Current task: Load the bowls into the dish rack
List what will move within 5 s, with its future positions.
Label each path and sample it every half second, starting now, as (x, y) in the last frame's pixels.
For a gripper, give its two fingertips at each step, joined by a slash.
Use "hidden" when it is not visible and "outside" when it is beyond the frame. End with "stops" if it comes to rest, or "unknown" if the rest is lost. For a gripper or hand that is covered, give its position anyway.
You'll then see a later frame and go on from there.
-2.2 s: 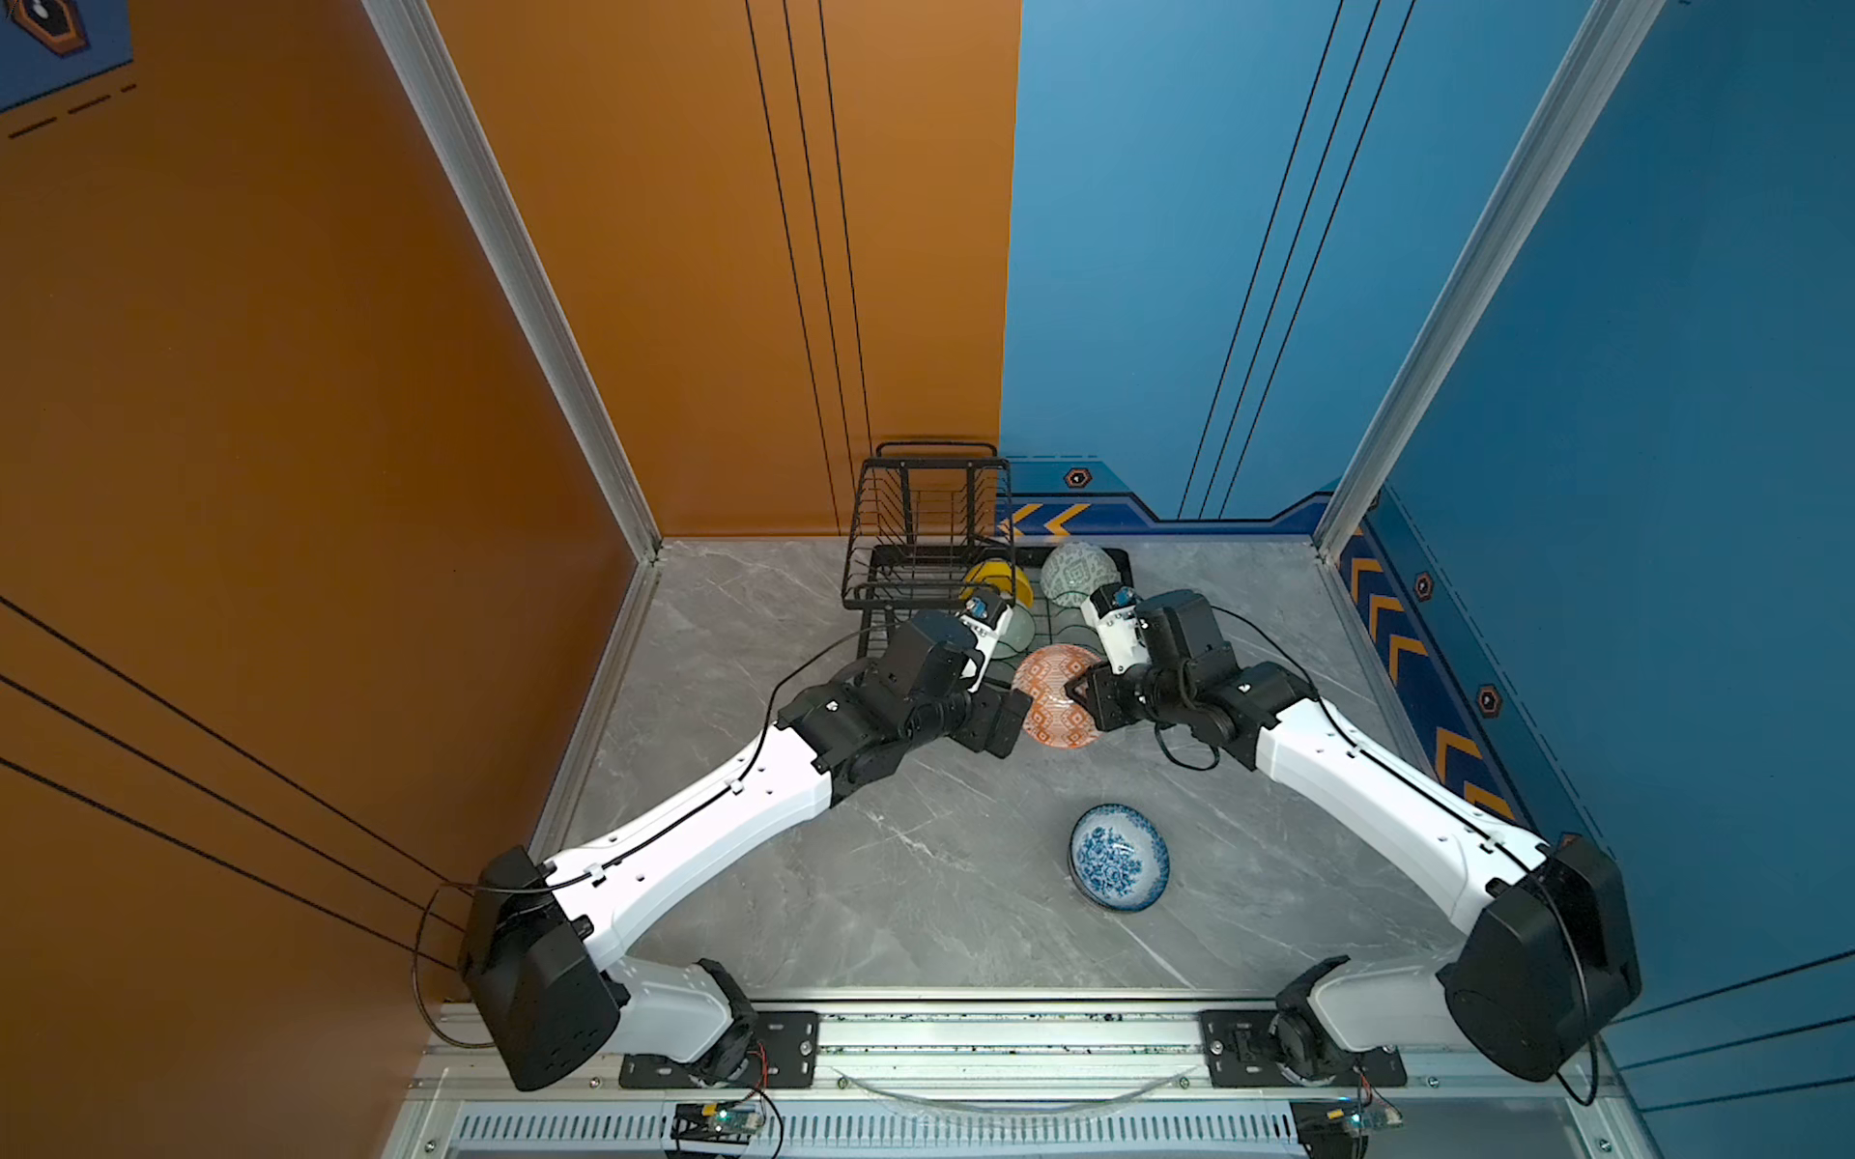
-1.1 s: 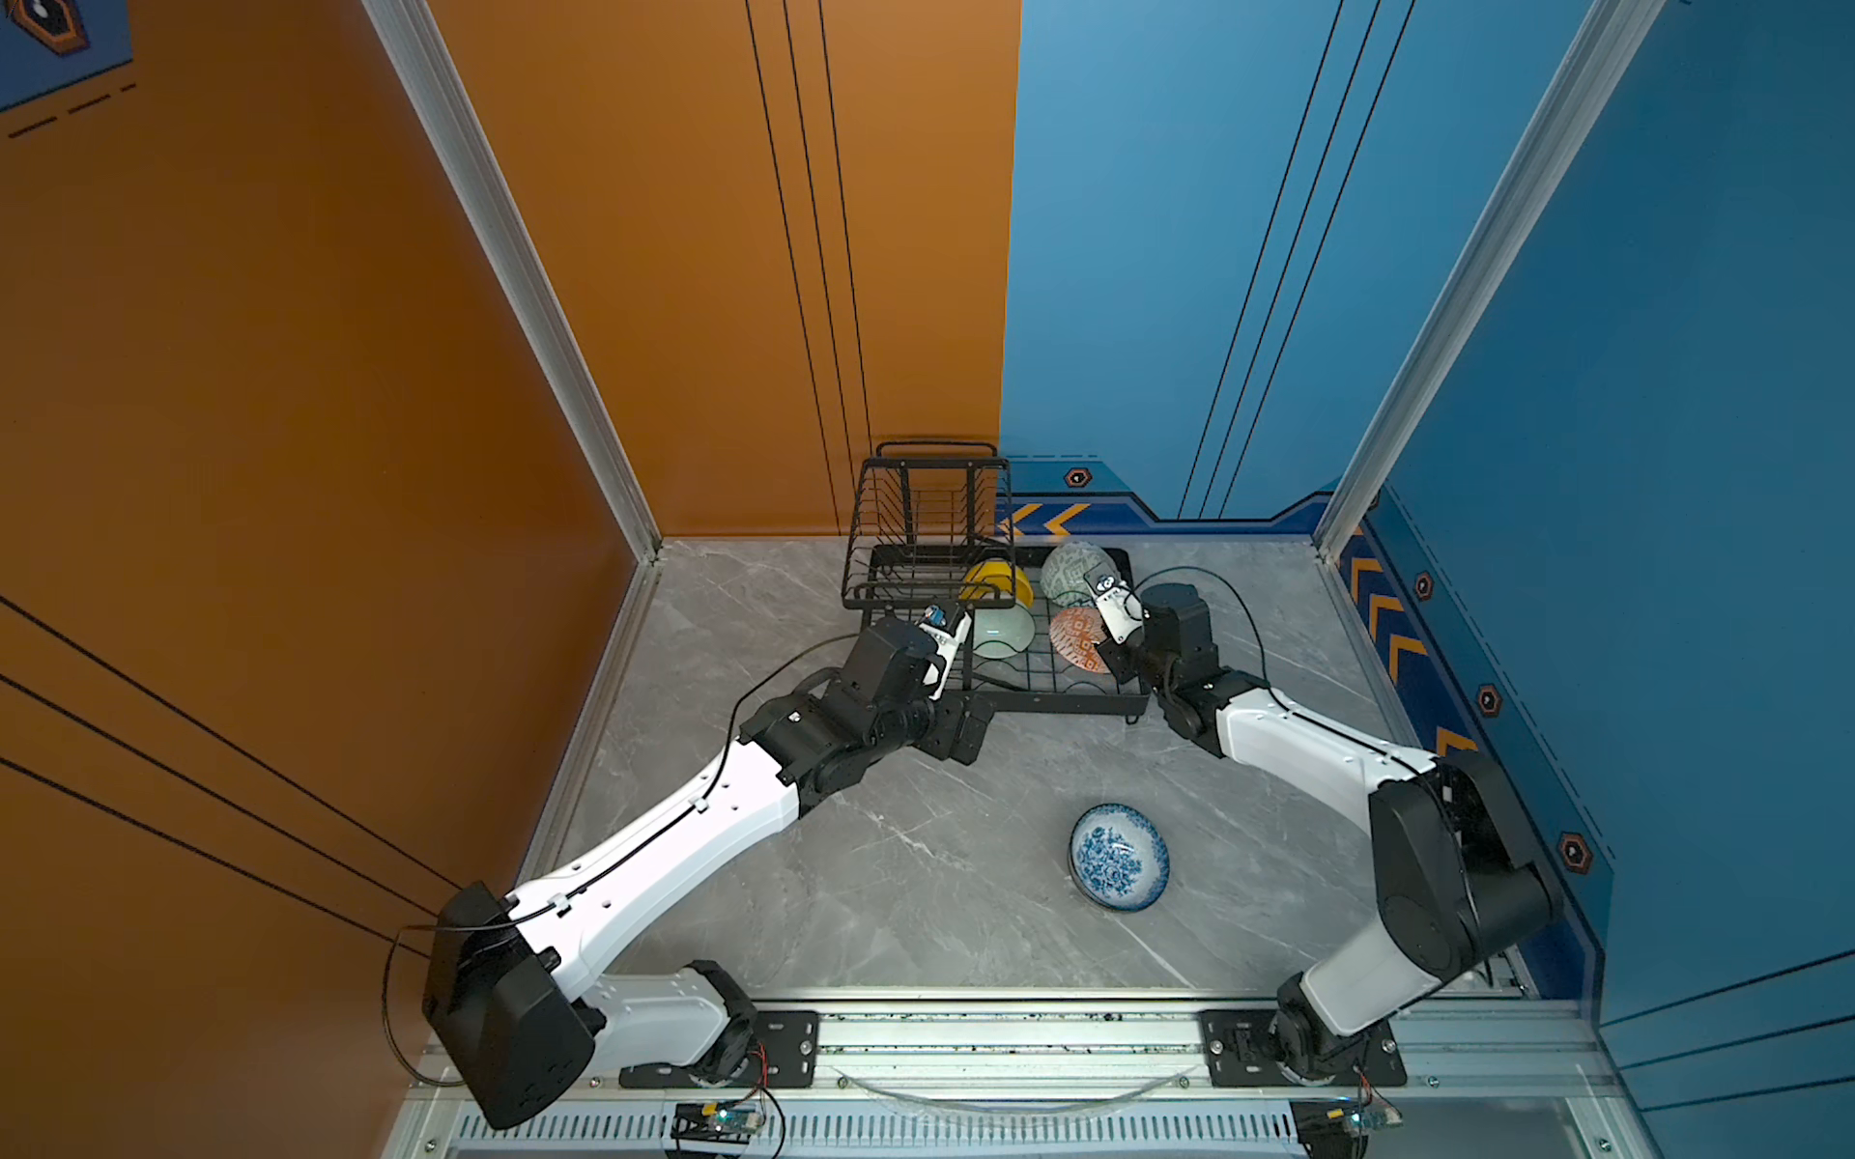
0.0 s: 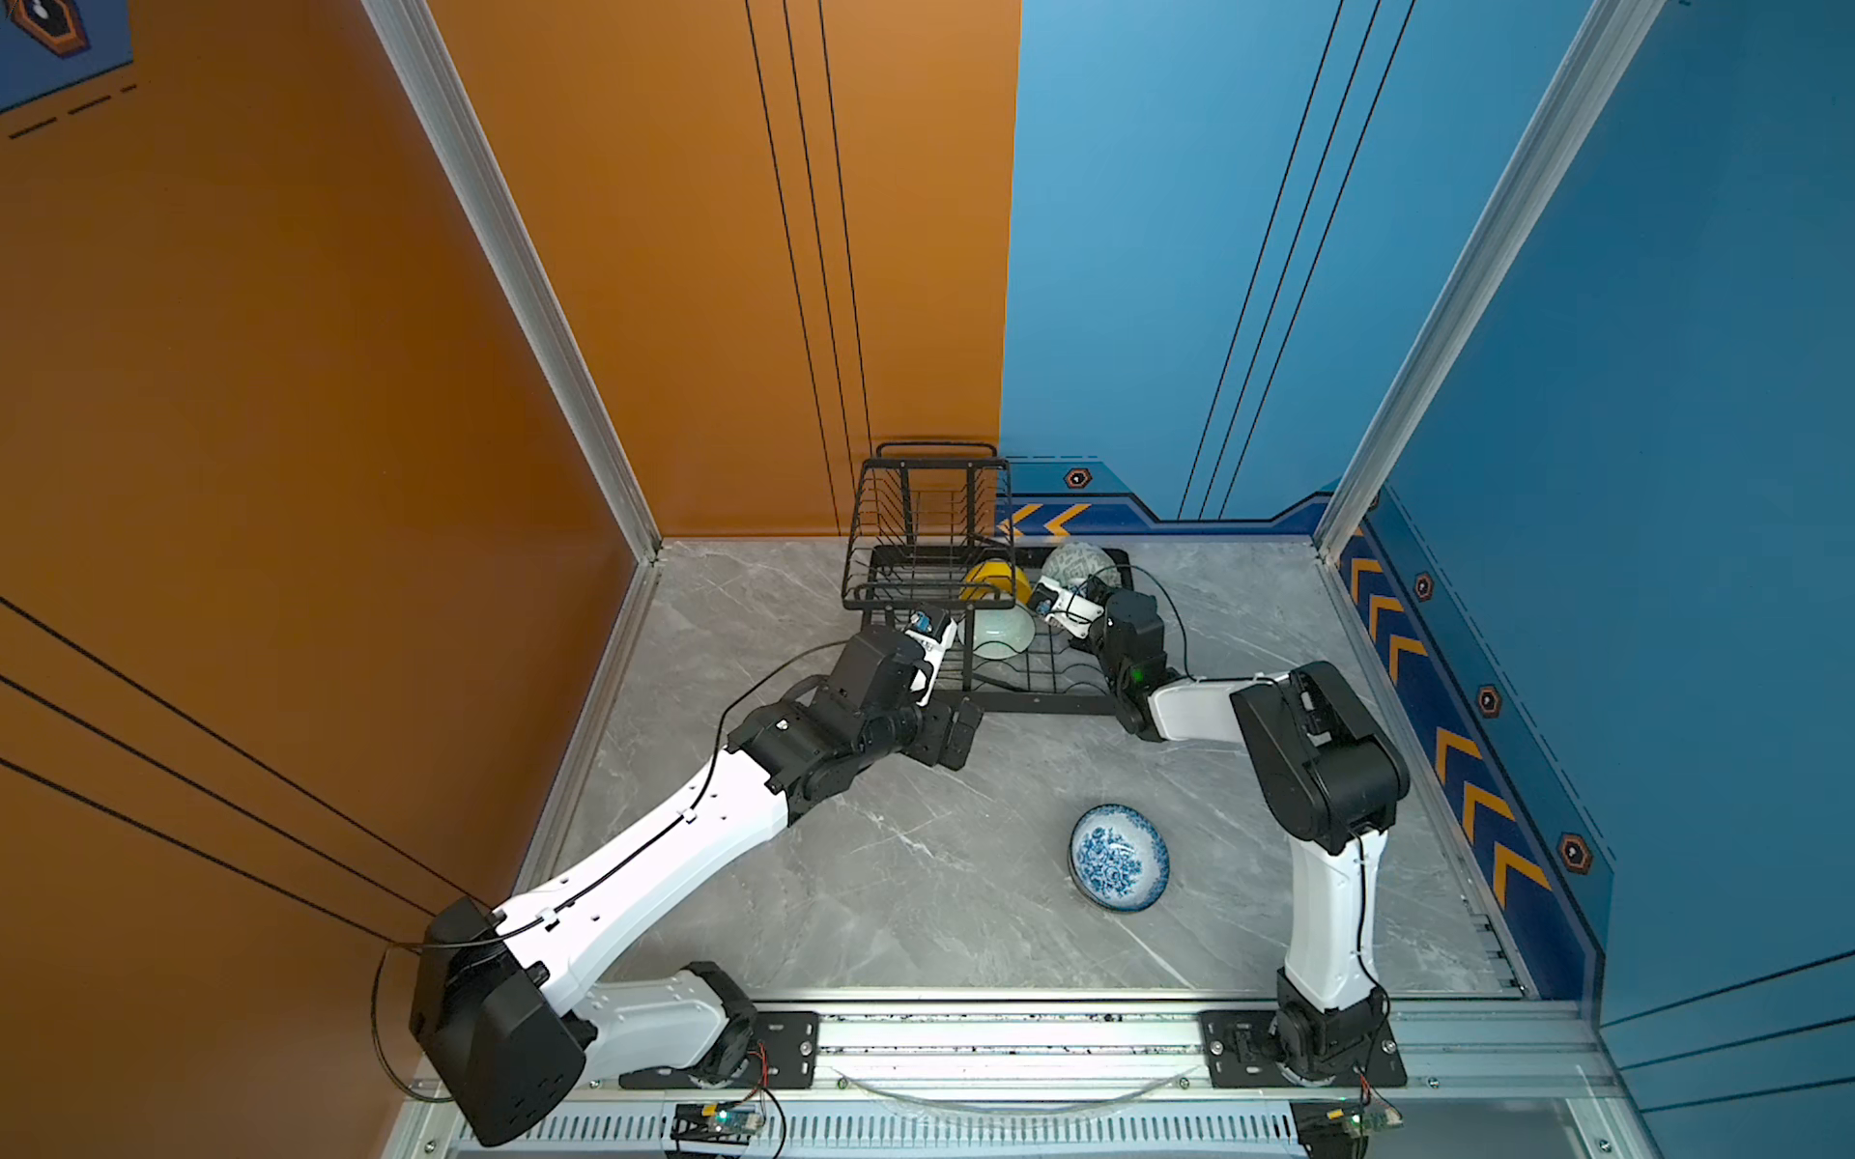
robot's left gripper: (909, 686)/(979, 716) (907, 685)/(977, 715) (906, 686)/(976, 715) (906, 686)/(976, 715) (905, 686)/(974, 715) (904, 686)/(974, 715) (894, 702)/(963, 731) (891, 704)/(961, 731) (881, 717)/(951, 743) (896, 742)/(967, 767) (927, 767)/(1000, 794)
robot's right gripper: (1088, 585)/(1094, 576) (1083, 582)/(1087, 573) (1085, 585)/(1088, 575) (1088, 587)/(1092, 577) (1086, 586)/(1091, 575) (1085, 589)/(1092, 570) (1081, 592)/(1105, 537) (1086, 610)/(1115, 554) (1080, 626)/(1123, 571) (1088, 636)/(1151, 592) (1099, 606)/(1170, 585)

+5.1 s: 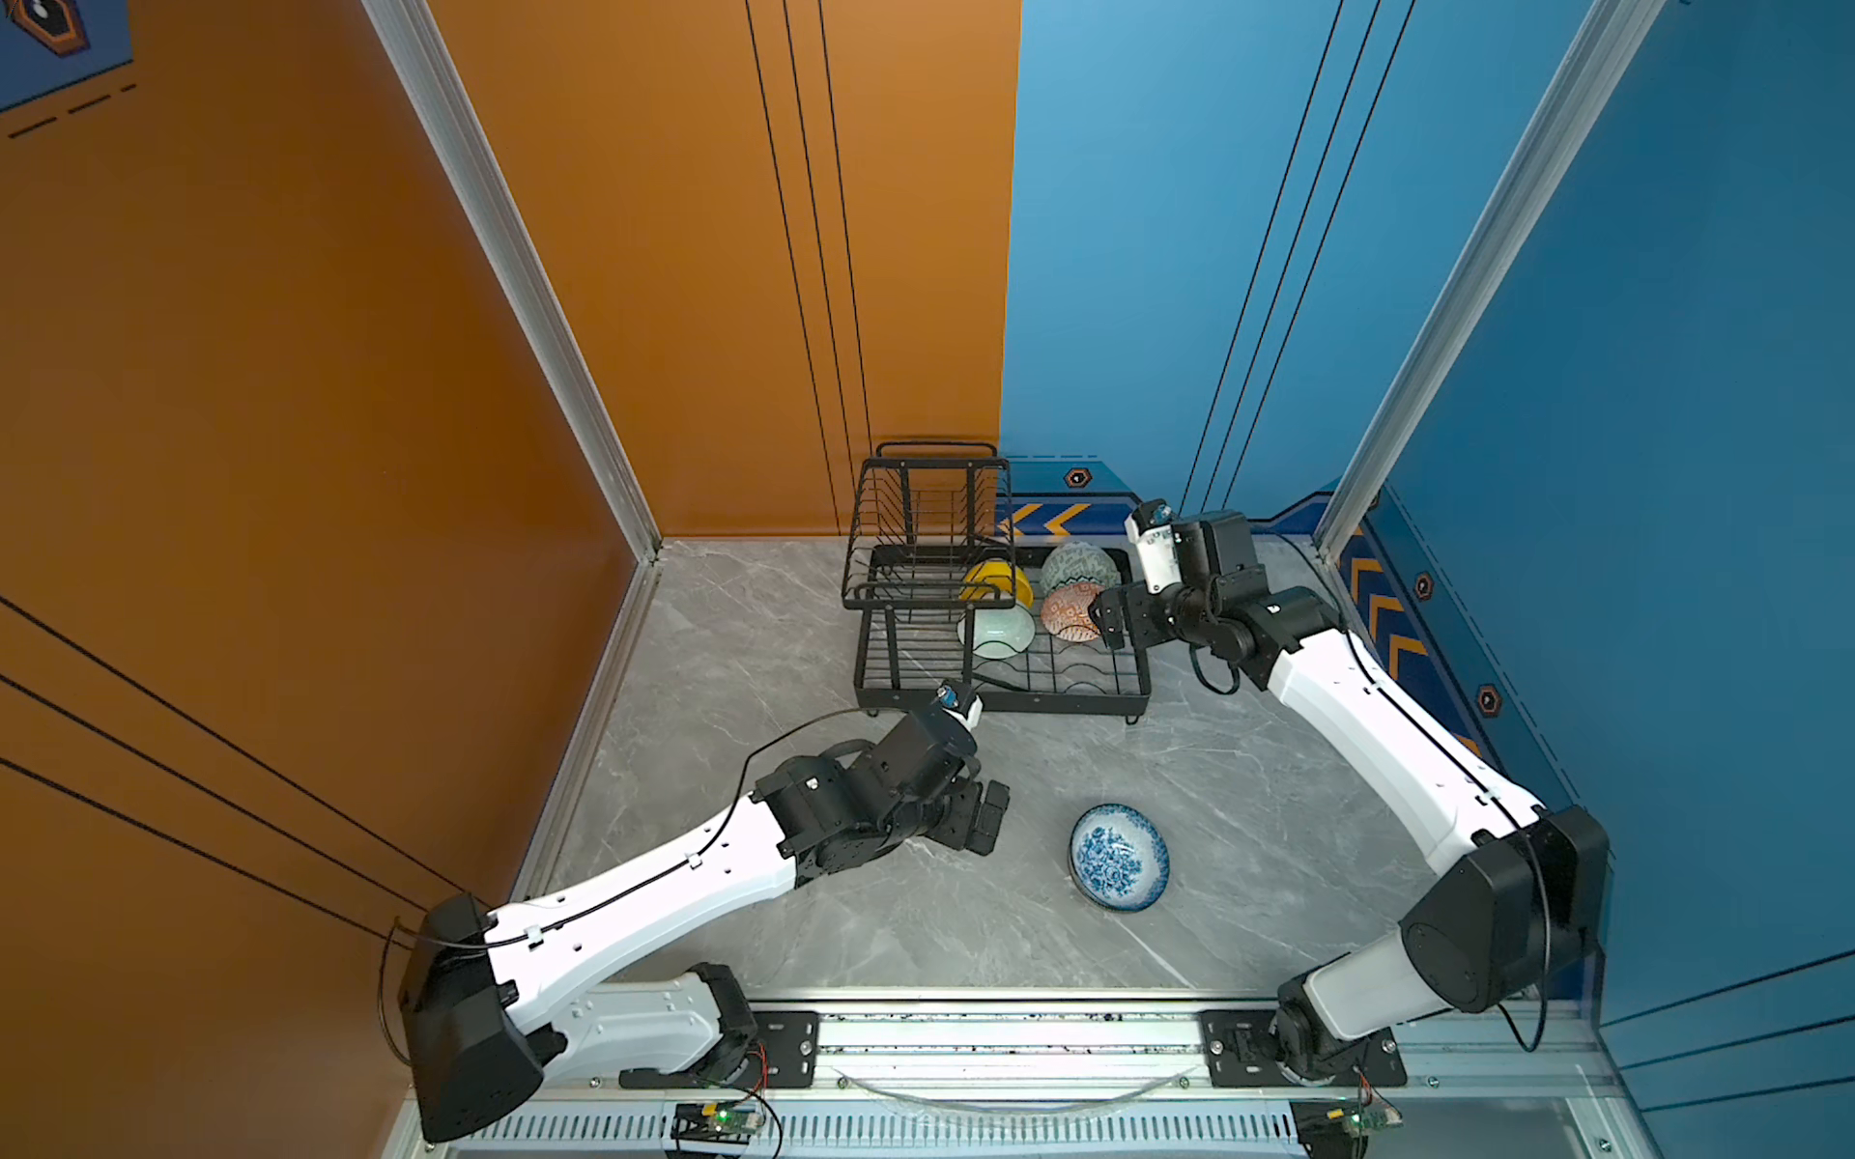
blue and white floral bowl: (1119, 858) (1119, 858) (1119, 858) (1119, 858) (1119, 859) (1122, 863) (1127, 868) (1130, 862) (1128, 833) (1068, 767) (1023, 723)
robot's left gripper: (932, 775)/(1006, 804) (989, 794)/(1065, 828) (1018, 803)/(1093, 837) (1033, 809)/(1106, 839) (1059, 828)/(1100, 846) (1078, 837)/(1091, 843) (1082, 841)/(1089, 844) (1084, 840)/(1088, 842) (1084, 806)/(1088, 808) (1026, 735)/(1030, 736) (950, 696)/(954, 696)
robot's right gripper: (1096, 610)/(1167, 590) (1091, 624)/(1160, 605) (1090, 625)/(1160, 606) (1088, 626)/(1157, 606) (1088, 626)/(1157, 606) (1088, 627)/(1157, 606) (1088, 630)/(1157, 610) (1089, 630)/(1158, 609) (1095, 625)/(1165, 605) (1116, 599)/(1186, 589) (1069, 640)/(1128, 627)

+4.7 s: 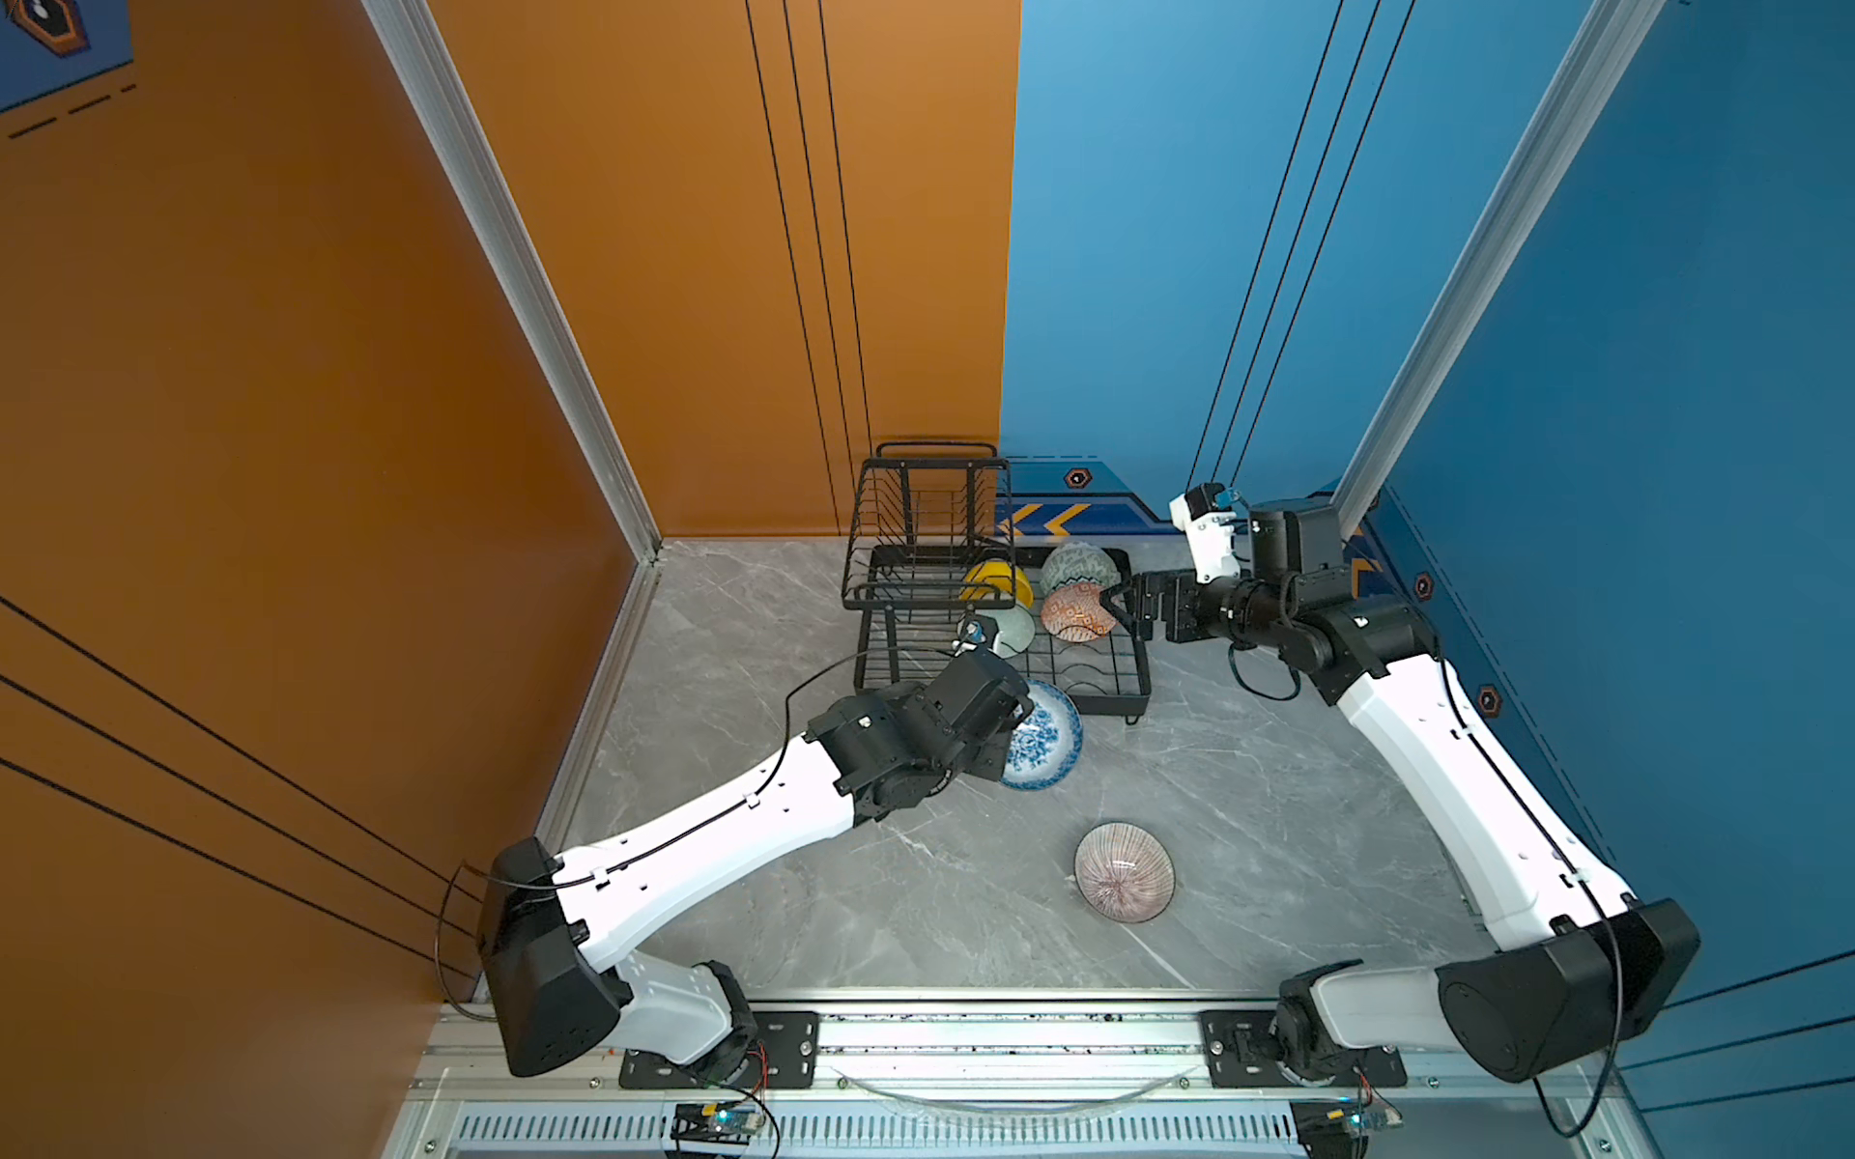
blue and white floral bowl: (1032, 736) (1017, 715) (1007, 698) (1012, 698) (1016, 699) (1022, 701) (1032, 699) (1050, 696) (1067, 689) stops
robot's left gripper: (980, 715)/(984, 717) (951, 689)/(955, 690) (958, 681)/(962, 681) (965, 682)/(969, 683) (971, 684)/(975, 685) (968, 688)/(993, 693) (934, 687)/(1014, 704) (923, 695)/(1002, 713) (914, 699)/(993, 716) stops
robot's right gripper: (1106, 597)/(1171, 590) (1044, 682)/(1100, 664) (1026, 701)/(1064, 691) (1023, 696)/(1044, 691) (1030, 693)/(1039, 691) (1038, 692)/(1047, 690) (1050, 689)/(1059, 686) (1071, 683)/(1079, 679) (1093, 673)/(1101, 668) (1095, 656)/(1103, 650) (1097, 637)/(1104, 629)

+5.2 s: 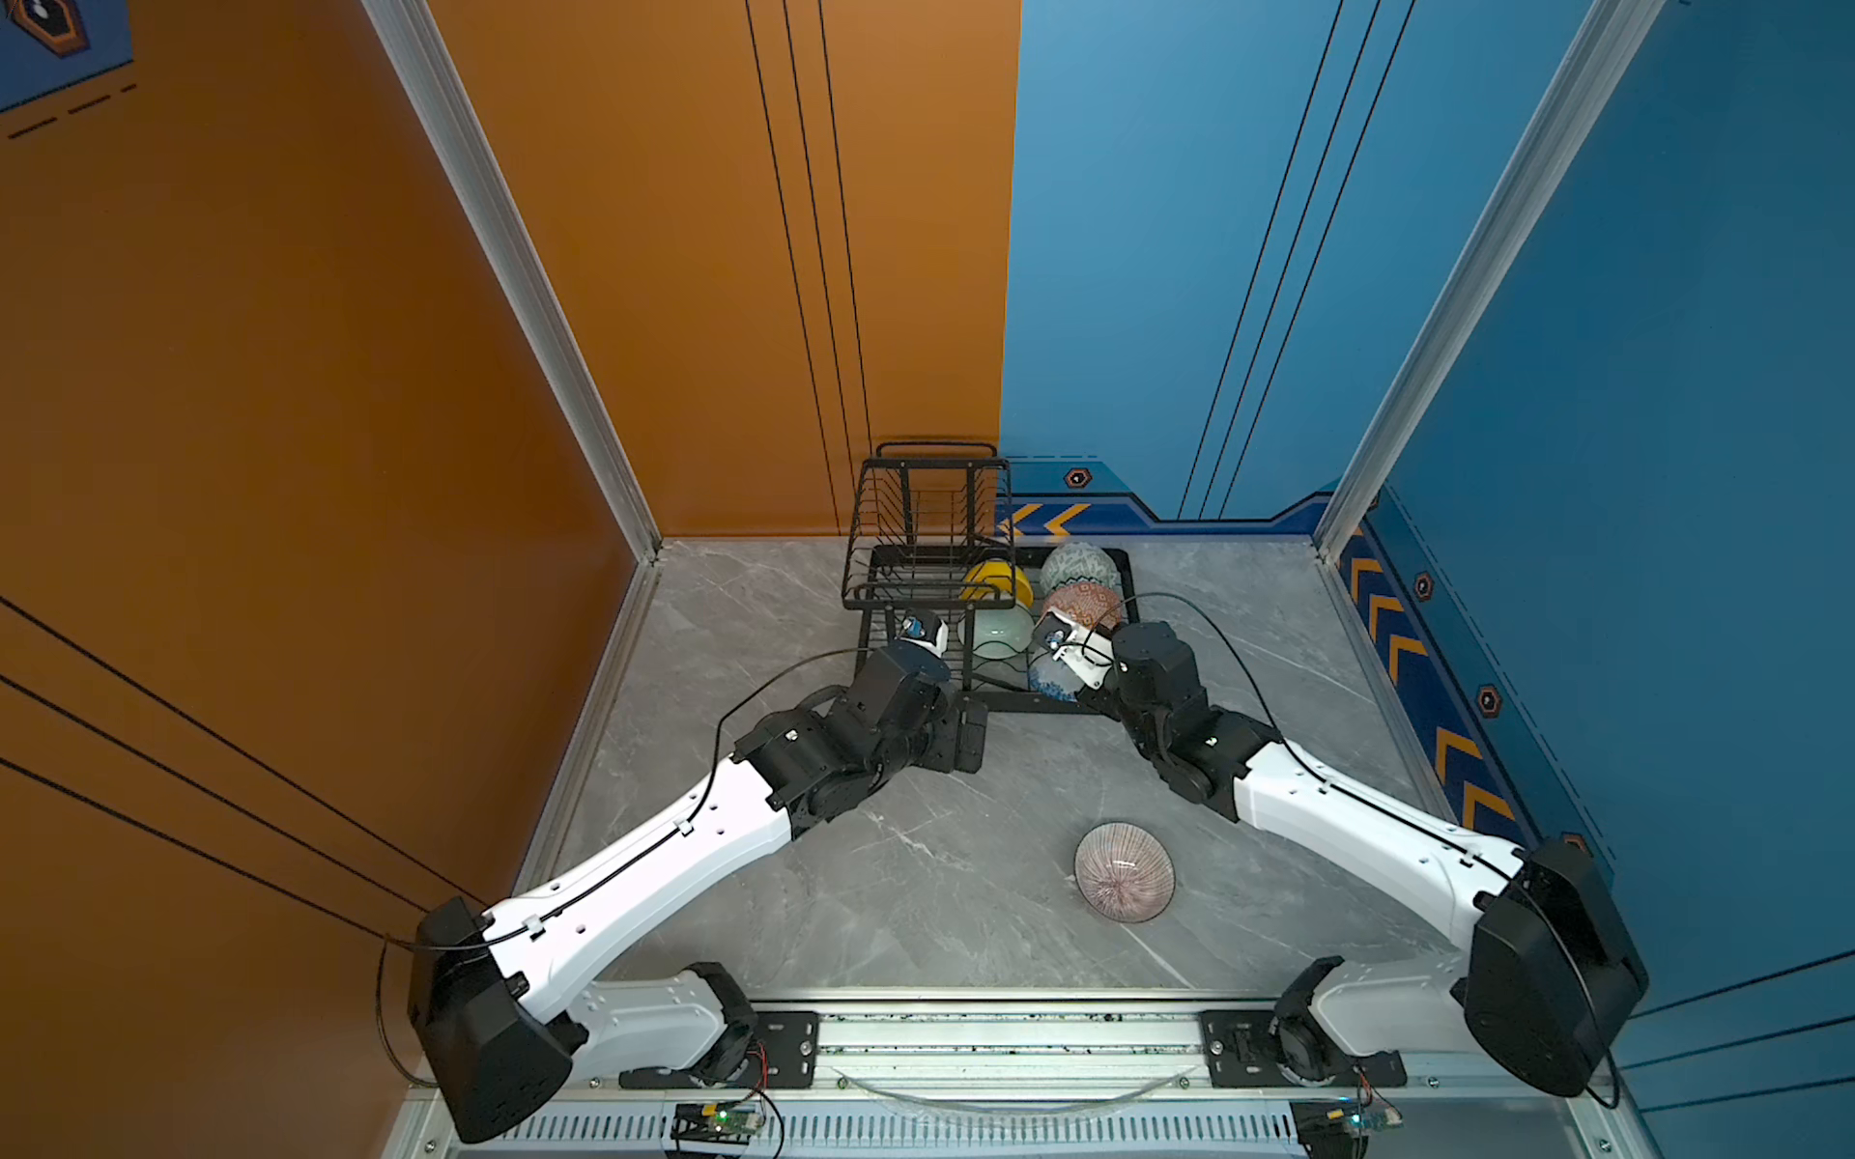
blue and white floral bowl: (1061, 672) (1052, 669) (1042, 665) (1027, 658) (1018, 652) stops
robot's right gripper: (1095, 634)/(1101, 627) (1085, 635)/(1089, 627) (1073, 630)/(1075, 622) (1066, 618)/(1068, 611) (1058, 606)/(1061, 599) (1055, 598)/(1057, 591) (1055, 605)/(1057, 597) (1053, 601)/(1055, 594) (1055, 609)/(1057, 602) (1042, 623)/(1044, 615) (1037, 622)/(1040, 615)

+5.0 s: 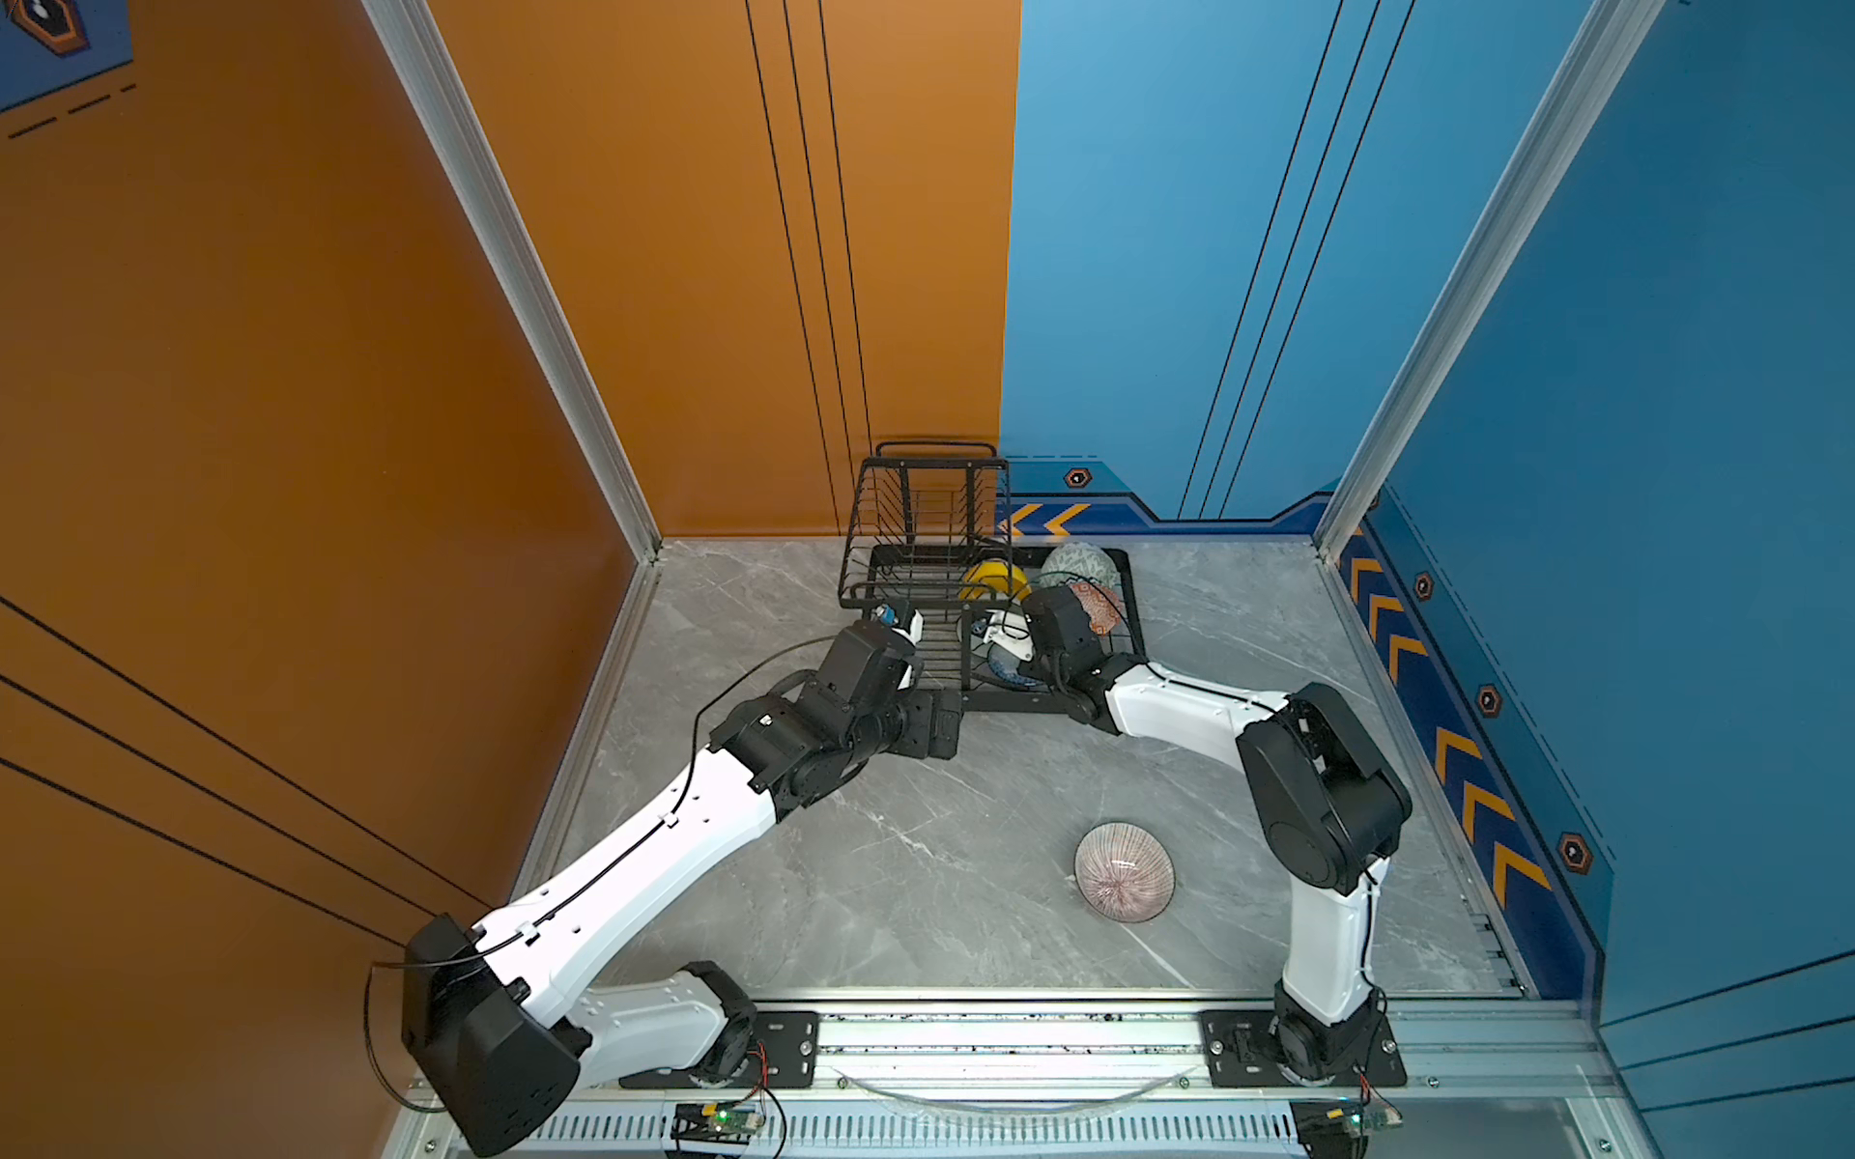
robot's right gripper: (1037, 622)/(1040, 615) (1024, 617)/(1028, 611) (1021, 611)/(1025, 605) (1009, 623)/(1013, 617) (1007, 626)/(1012, 620) (1009, 636)/(1014, 630) (1009, 641)/(1016, 631) (1004, 649)/(1017, 632) (1003, 652)/(1022, 627) (1004, 649)/(1028, 617) (1011, 664)/(1052, 611)

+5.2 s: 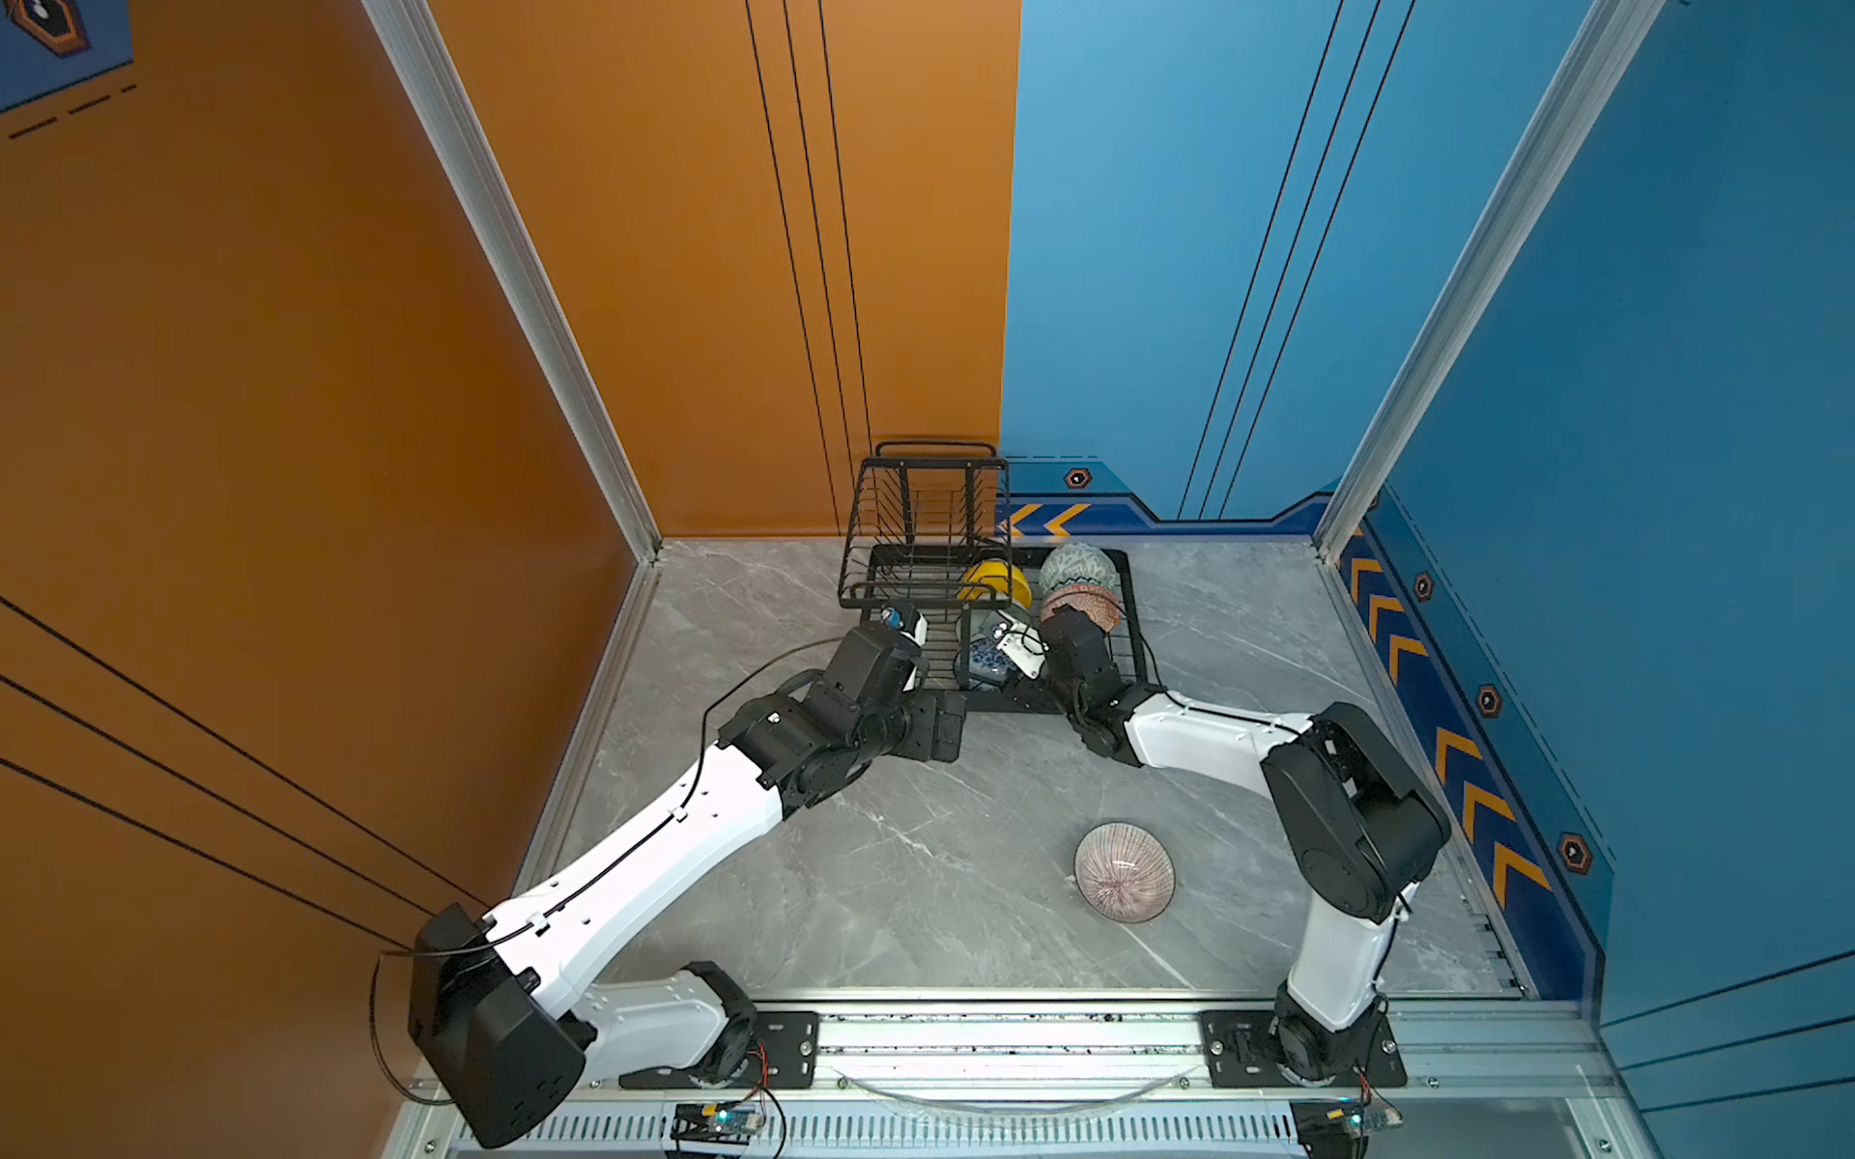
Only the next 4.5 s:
robot's left gripper: (889, 701)/(964, 714) (885, 696)/(961, 709) (911, 734)/(987, 754) (978, 803)/(1052, 831) (1054, 840)/(1125, 869) (1068, 839)/(1138, 867) (1077, 861)/(1123, 879) (1090, 867)/(1107, 873) (1091, 857)/(1098, 859) (1058, 841)/(1065, 844)
robot's right gripper: (1015, 667)/(1057, 612) (1032, 671)/(1077, 617) (1070, 652)/(1132, 609) (1092, 660)/(1159, 633) stops

